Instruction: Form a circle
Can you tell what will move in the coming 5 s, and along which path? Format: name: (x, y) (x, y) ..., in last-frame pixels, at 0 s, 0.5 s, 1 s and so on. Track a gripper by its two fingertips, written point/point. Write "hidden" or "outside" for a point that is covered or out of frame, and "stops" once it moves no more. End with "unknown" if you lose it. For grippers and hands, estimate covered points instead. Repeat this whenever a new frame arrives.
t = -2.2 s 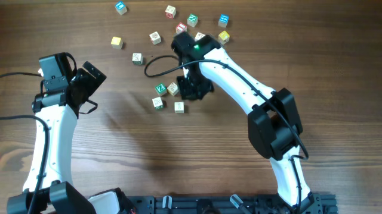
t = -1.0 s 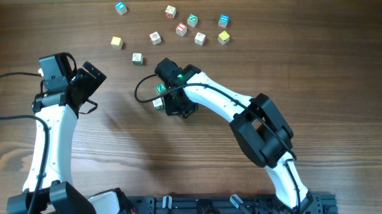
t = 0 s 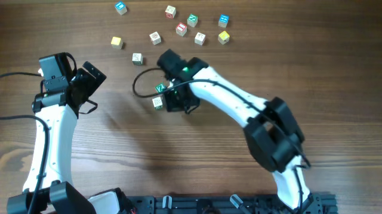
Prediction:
robot's left gripper: (78, 95)/(98, 73) (78, 95)/(98, 73) (83, 91)/(101, 70) (134, 101)/(149, 94) (148, 107)/(165, 103) (150, 105)/(165, 101) (154, 104)/(163, 102) stops
robot's right gripper: (174, 110)/(174, 110) (238, 62)/(238, 62) (261, 37)/(289, 44) stops

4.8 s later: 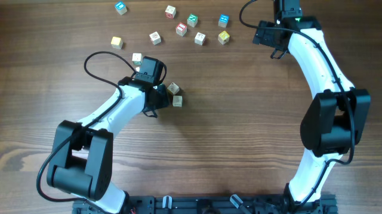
white block with green side: (137, 59) (137, 59) (137, 59) (137, 59) (137, 59) (137, 59) hidden hidden (164, 125) hidden hidden
robot's left gripper: (154, 103)/(163, 101) (152, 103)/(163, 100) (151, 103)/(164, 100) (115, 22)/(130, 15) (123, 47)/(138, 42) (128, 57)/(144, 54) (133, 59)/(141, 58) (128, 57)/(137, 55) (154, 109)/(163, 109) (163, 124)/(171, 124) (164, 120)/(172, 120)

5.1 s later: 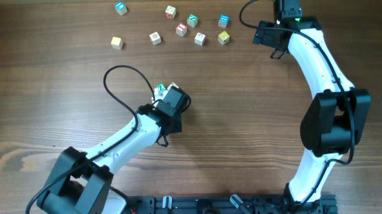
robot's left gripper: (163, 122)/(171, 121) (159, 121)/(174, 121) (162, 122)/(172, 121) (161, 118)/(172, 117) (163, 115)/(170, 115) (163, 113)/(172, 113) (163, 113)/(171, 113) (165, 115)/(175, 115) (163, 115)/(174, 114) (164, 113)/(175, 111) (164, 115)/(173, 114)

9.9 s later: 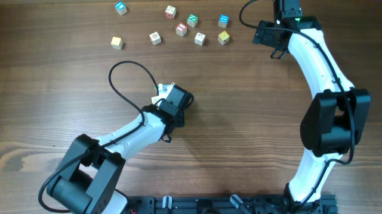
robot's left gripper: (160, 114)/(177, 114) (145, 90)/(165, 86) (150, 102)/(153, 102) (168, 110)/(169, 109) (173, 109)/(174, 108) (174, 108)/(175, 107) (137, 76)/(139, 75) (97, 102)/(117, 82) (97, 103)/(117, 83) (97, 103)/(117, 83) (67, 69)/(88, 48)

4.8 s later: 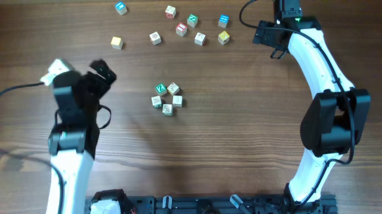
robot's left gripper: (82, 84)/(103, 62) (57, 69)/(82, 55) (78, 84)/(102, 75) (91, 116)/(114, 105) (95, 117)/(121, 109) stops
robot's right gripper: (261, 36)/(289, 44) (261, 36)/(289, 44) (261, 36)/(289, 44) (261, 36)/(289, 44) (261, 36)/(289, 44) (261, 36)/(289, 44) (261, 36)/(289, 44) (261, 36)/(289, 44) (271, 5)/(312, 14) (295, 97)/(325, 113) (286, 97)/(315, 97)

